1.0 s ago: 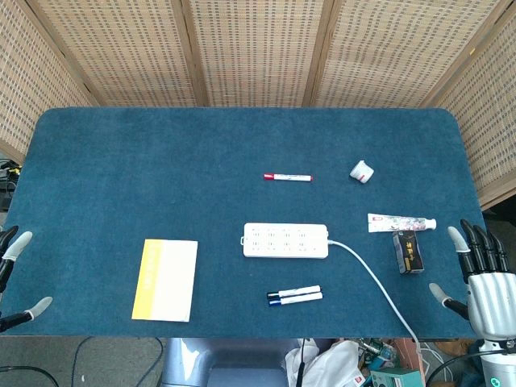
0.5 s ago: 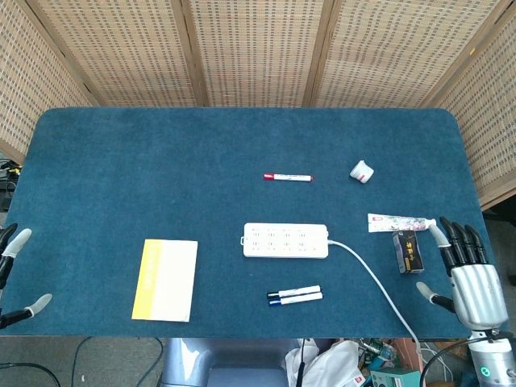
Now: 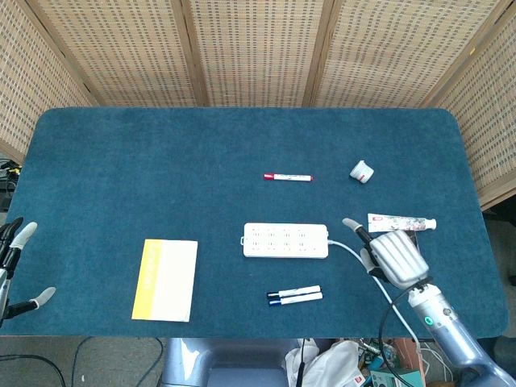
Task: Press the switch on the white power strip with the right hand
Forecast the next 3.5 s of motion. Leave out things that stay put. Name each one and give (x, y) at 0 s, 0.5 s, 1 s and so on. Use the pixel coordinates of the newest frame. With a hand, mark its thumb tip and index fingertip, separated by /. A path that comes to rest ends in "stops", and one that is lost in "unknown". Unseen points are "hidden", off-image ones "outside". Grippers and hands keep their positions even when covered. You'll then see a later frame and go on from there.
right robot hand: (363, 252)/(344, 220) (330, 250)/(314, 233) (326, 251)/(311, 237) (326, 251)/(312, 238) (327, 252)/(313, 239) (326, 250)/(312, 236) (335, 251)/(322, 225) (384, 276)/(384, 221)

